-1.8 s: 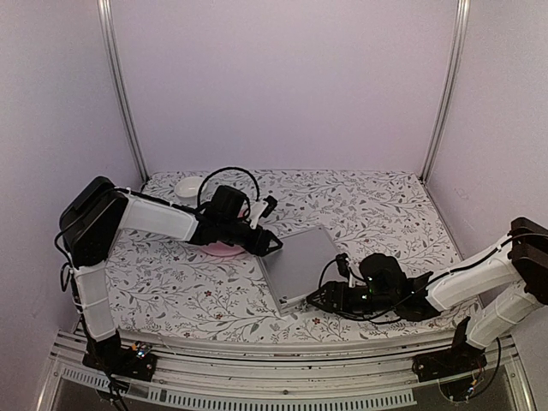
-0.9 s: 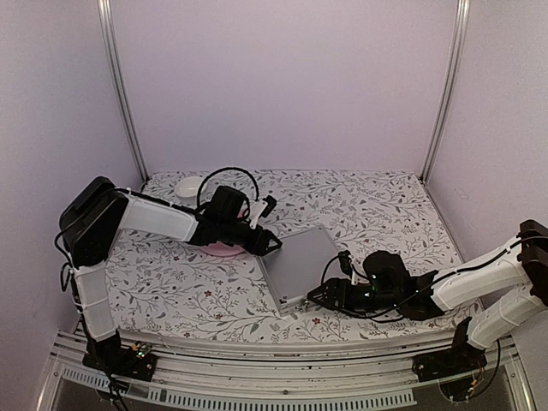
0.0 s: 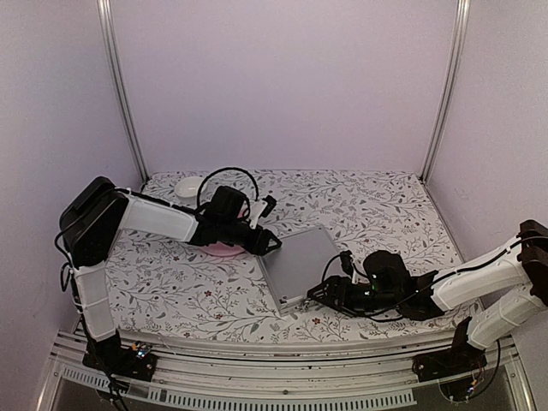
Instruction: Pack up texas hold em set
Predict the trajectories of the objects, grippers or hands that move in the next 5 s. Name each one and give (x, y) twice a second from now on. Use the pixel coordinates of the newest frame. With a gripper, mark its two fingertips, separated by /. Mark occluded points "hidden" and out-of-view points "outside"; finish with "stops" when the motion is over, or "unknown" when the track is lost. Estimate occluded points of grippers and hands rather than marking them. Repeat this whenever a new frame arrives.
robot's left gripper: (269, 239)/(280, 245) (268, 241)/(279, 247) (264, 246)/(276, 253) (262, 252)/(273, 259) (262, 252)/(273, 259) (261, 252)/(272, 259) (260, 252)/(272, 259) (260, 253)/(272, 259) (260, 253)/(272, 259) (258, 253)/(271, 260) (254, 255)/(269, 262)
robot's right gripper: (309, 292)/(324, 300) (310, 292)/(324, 300) (314, 293)/(326, 300) (319, 297)/(327, 301) (321, 297)/(327, 301) (319, 297)/(326, 300) (319, 297)/(326, 300) (318, 294)/(329, 297) (319, 292)/(330, 295) (319, 289)/(330, 293) (325, 267)/(336, 270)

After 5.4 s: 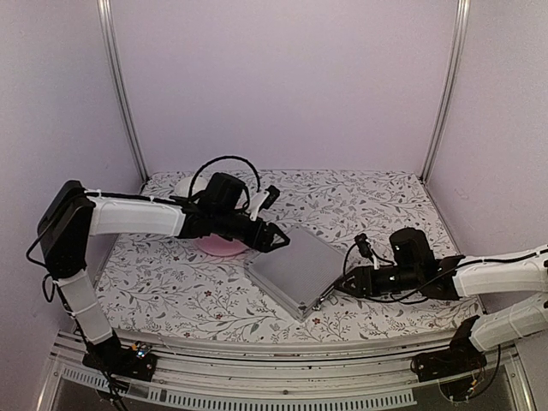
robot's left gripper: (272, 234)/(287, 241) (276, 235)/(293, 242) (274, 242)/(290, 248) stops
robot's right gripper: (335, 286)/(345, 286) (332, 298)/(344, 297) (326, 300)/(335, 298) (330, 299)/(334, 300) (332, 299)/(332, 299) (333, 298)/(333, 299) (324, 289)/(326, 292) (326, 285)/(332, 292) (324, 300)/(334, 299) (319, 305)/(328, 301) (317, 306)/(324, 304)

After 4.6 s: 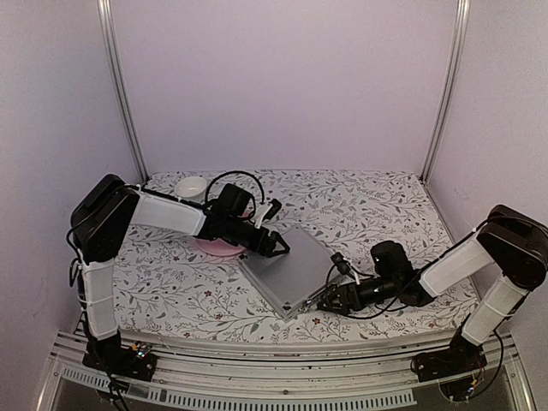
robot's left gripper: (272, 244)/(288, 251) (272, 244)/(288, 251) (272, 244)/(288, 251) (272, 244)/(288, 251) (270, 245)/(286, 252) (270, 245)/(286, 252) (270, 245)/(286, 252) (270, 246)/(286, 253) (263, 242)/(279, 249) (258, 195)/(276, 202) (144, 189)/(162, 181)
robot's right gripper: (318, 307)/(327, 304) (316, 304)/(323, 302) (316, 297)/(322, 300) (315, 296)/(321, 299) (321, 301)/(327, 303) (326, 310)/(328, 310) (324, 305)/(324, 305) (322, 303)/(322, 303) (324, 304)/(327, 305) (316, 245)/(333, 246) (371, 187)/(390, 193)

